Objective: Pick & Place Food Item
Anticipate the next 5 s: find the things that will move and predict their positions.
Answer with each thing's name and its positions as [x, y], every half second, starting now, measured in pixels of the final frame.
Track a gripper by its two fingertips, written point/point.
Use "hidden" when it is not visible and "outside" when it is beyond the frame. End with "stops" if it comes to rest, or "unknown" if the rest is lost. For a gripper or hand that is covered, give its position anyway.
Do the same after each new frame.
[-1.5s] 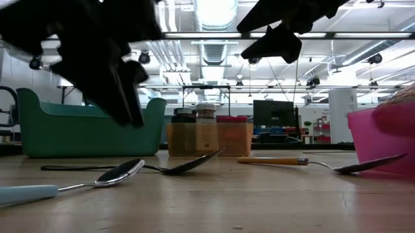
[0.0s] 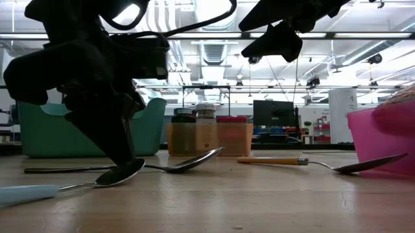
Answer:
all-metal spoon: [124, 166] [119, 137] [113, 108] [108, 80] [108, 102] hidden hidden hidden hidden hidden hidden
robot's left gripper: [131, 173]/[130, 173] [131, 150]/[131, 150] [112, 66]/[112, 66] [105, 78]/[105, 78] [117, 103]/[117, 103] [98, 125]/[98, 125] [100, 136]/[100, 136] [90, 143]/[90, 143] [89, 144]/[89, 144] [89, 143]/[92, 142] [80, 123]/[85, 121]

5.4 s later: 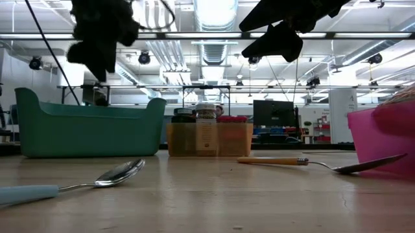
spoon with light blue handle: [64, 186] [64, 186] [64, 186] [67, 186] [70, 187] [73, 187] [82, 177] [80, 81] [95, 89] [109, 97] [109, 116]
robot's left gripper: [104, 84]/[111, 75] [13, 79]/[19, 66] outside outside outside outside outside [44, 90]/[42, 90] [104, 61]/[103, 61] [99, 80]/[100, 81] [93, 121]/[93, 122]

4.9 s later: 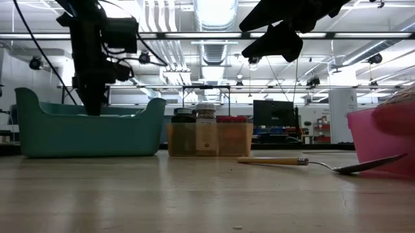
robot's left gripper: [95, 118]/[96, 118] [90, 130]/[91, 130] [84, 147]/[84, 148] [86, 147]/[87, 148] [82, 136]/[87, 139] [97, 93]/[102, 92] [162, 81]/[158, 78] [207, 103]/[201, 104] [243, 122]/[240, 125] [244, 111]/[243, 112] [230, 100]/[226, 98]
robot's right gripper: [241, 30]/[243, 55] [241, 30]/[243, 55] [241, 30]/[243, 55] [241, 30]/[243, 55] [241, 30]/[243, 55] [241, 30]/[243, 55] [241, 30]/[243, 55] [241, 30]/[243, 55] [241, 30]/[243, 55] [241, 30]/[243, 55] [263, 22]/[264, 49]

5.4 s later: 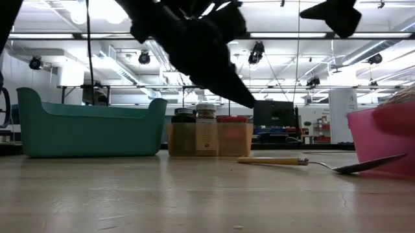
spoon with wooden handle: [322, 163] [322, 163] [322, 163] [322, 163] [321, 163] [309, 157] [285, 157] [278, 166] stops
robot's left gripper: [252, 105]/[250, 102] [269, 118]/[267, 117] [273, 127]/[270, 130] [275, 152]/[270, 156] [283, 167]/[278, 170] [273, 166]/[271, 166] [248, 116]/[248, 115] [254, 109]/[254, 109] [266, 133]/[275, 129] [282, 149]/[295, 149] [284, 174]/[297, 182]
robot's right gripper: outside/[298, 16] outside/[304, 26] outside/[301, 21] stops

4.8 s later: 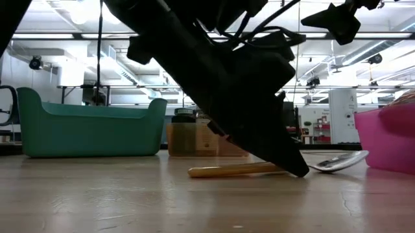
spoon with wooden handle: [278, 166] [283, 165] [272, 163] [248, 158] [231, 163] [231, 163] [234, 164] [240, 164] [241, 164] [225, 161] [221, 161]
robot's left gripper: [285, 169]/[299, 176] [282, 185]/[283, 186] [276, 177]/[277, 177] [255, 142]/[255, 142] [242, 138]/[243, 138] [226, 155]/[232, 163] [229, 172]/[234, 180] [229, 178]/[230, 179] [231, 171]/[232, 172] [222, 146]/[222, 147] [230, 129]/[231, 129]

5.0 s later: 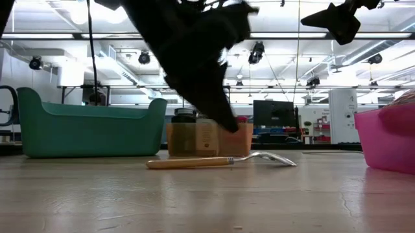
spoon with wooden handle: [221, 161] [221, 161] [221, 161] [220, 161] [204, 143] [172, 95] [137, 82] [105, 107] hidden hidden hidden
robot's left gripper: [230, 129]/[231, 129] [241, 146]/[251, 153] [238, 161]/[247, 167] [241, 170]/[241, 171] [230, 150]/[231, 150] [209, 100]/[209, 100] [147, 63]/[147, 63] [118, 108]/[118, 108] [122, 130]/[122, 130] [116, 148]/[116, 148] [120, 148]/[121, 148]

